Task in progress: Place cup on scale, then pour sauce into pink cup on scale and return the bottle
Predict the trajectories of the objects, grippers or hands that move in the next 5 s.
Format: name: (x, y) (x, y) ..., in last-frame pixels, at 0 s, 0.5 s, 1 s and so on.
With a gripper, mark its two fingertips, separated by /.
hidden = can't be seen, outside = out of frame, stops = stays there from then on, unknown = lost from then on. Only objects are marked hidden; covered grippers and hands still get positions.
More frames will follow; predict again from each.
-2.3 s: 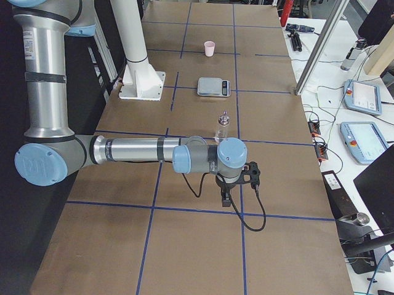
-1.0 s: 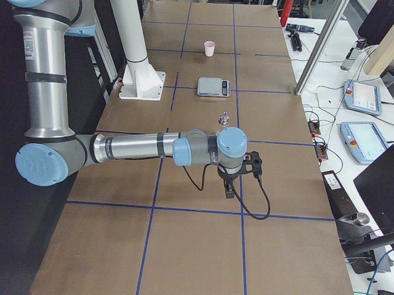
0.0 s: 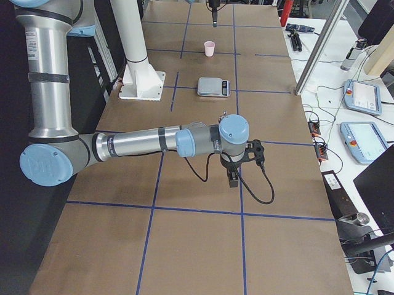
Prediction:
pink cup: (209, 49) (209, 49) (209, 49) (209, 49) (208, 49) (211, 56) (214, 64) (214, 71) (211, 77) stops
robot's left gripper: (213, 24)/(214, 29) (210, 36)/(211, 41) (207, 40)/(208, 45) (207, 43)/(207, 46) (205, 43)/(205, 43) (211, 41)/(211, 41) (211, 57)/(211, 57) (211, 68)/(211, 68) (207, 73)/(207, 73) (206, 72)/(207, 74) (208, 62)/(212, 68)
robot's right gripper: (229, 162)/(232, 182) (230, 160)/(233, 180) (230, 159)/(234, 180) (230, 159)/(234, 179) (229, 158)/(233, 179) (228, 153)/(231, 174) (226, 131)/(226, 151) (213, 107)/(211, 124) (206, 102)/(204, 119) (204, 104)/(202, 121) (205, 107)/(204, 123)

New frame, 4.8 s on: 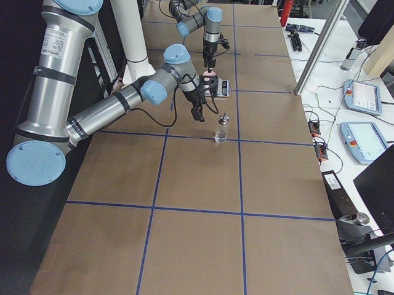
clear glass sauce bottle with metal spout: (222, 129) (222, 129) (222, 129) (222, 129) (222, 129) (222, 129) (222, 129) (223, 129) (224, 126) (226, 123) (229, 116)
robot's left gripper: (206, 66)/(210, 72) (209, 54)/(213, 59) (211, 38)/(214, 43) (216, 25)/(216, 30) (221, 16)/(221, 22) (222, 13)/(222, 19) (222, 13)/(222, 19) (222, 12)/(222, 19) (222, 12)/(221, 19) (222, 12)/(221, 18) (222, 8)/(222, 15)
robot's right gripper: (205, 105)/(203, 121) (206, 111)/(206, 128) (204, 115)/(204, 129) (207, 124)/(208, 138) (211, 126)/(212, 139) (213, 126)/(215, 138) (218, 126)/(220, 137) (221, 124)/(223, 135) (225, 125)/(227, 136) (231, 120)/(233, 128) (235, 104)/(237, 112)

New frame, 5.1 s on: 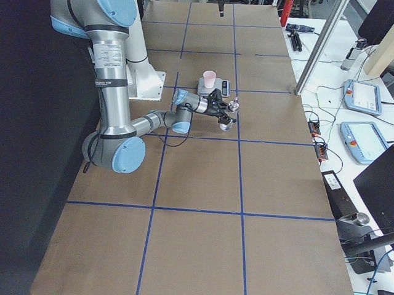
clear glass sauce bottle with metal spout: (230, 116) (231, 93) (230, 82) (227, 78) (225, 75) (224, 78) (221, 82) (217, 85) (216, 83) stops
robot's left gripper: (222, 7)/(222, 14) (225, 0)/(223, 8) outside outside outside outside stops
robot's right gripper: (235, 102)/(237, 109) (236, 84)/(239, 90) (233, 80)/(237, 81) (227, 75)/(231, 73) (228, 77)/(232, 73) (227, 80)/(231, 75) (223, 85)/(226, 79) (221, 87)/(223, 79) (221, 87)/(222, 78) stops

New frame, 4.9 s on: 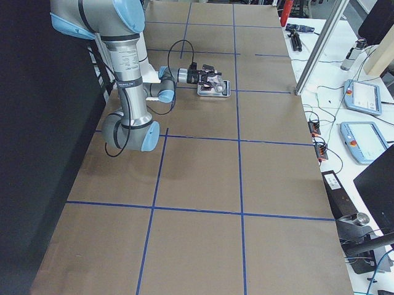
clear glass sauce bottle with metal spout: (215, 82) (215, 80) (215, 79) (214, 77) (214, 75) (214, 70) (218, 79) (224, 91) (228, 104) (229, 113) (228, 120)
robot's right gripper: (220, 85)/(222, 75) (220, 85)/(222, 75) (220, 84)/(221, 74) (219, 80)/(221, 71) (218, 77)/(220, 72) (218, 70)/(220, 69) (221, 73)/(224, 77) (229, 93)/(232, 99) (234, 104)/(235, 112) (234, 114)/(234, 122) (234, 123)/(234, 132)

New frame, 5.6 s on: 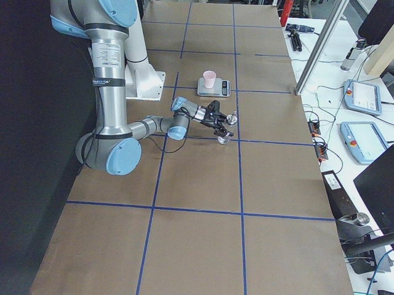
robot's right gripper: (233, 127)/(233, 135) (233, 125)/(233, 133) (232, 124)/(232, 133) (230, 122)/(230, 134) (225, 120)/(225, 133) (211, 121)/(212, 133) (204, 110)/(205, 121) (207, 100)/(209, 110) (220, 107)/(224, 116) (235, 130)/(244, 143) (232, 153)/(242, 169)

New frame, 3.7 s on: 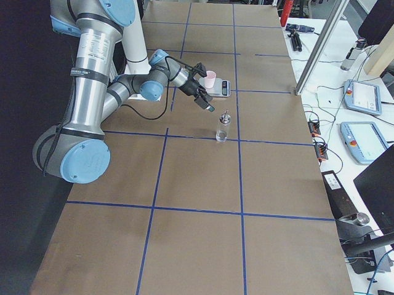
robot's right gripper: (211, 101)/(213, 110) (226, 113)/(232, 124) (235, 140)/(245, 155) (228, 158)/(239, 176) (223, 166)/(232, 184) (221, 169)/(228, 188) (217, 171)/(222, 192) (217, 178)/(222, 199) (220, 193)/(223, 216) (223, 199)/(224, 221) (224, 198)/(225, 221)

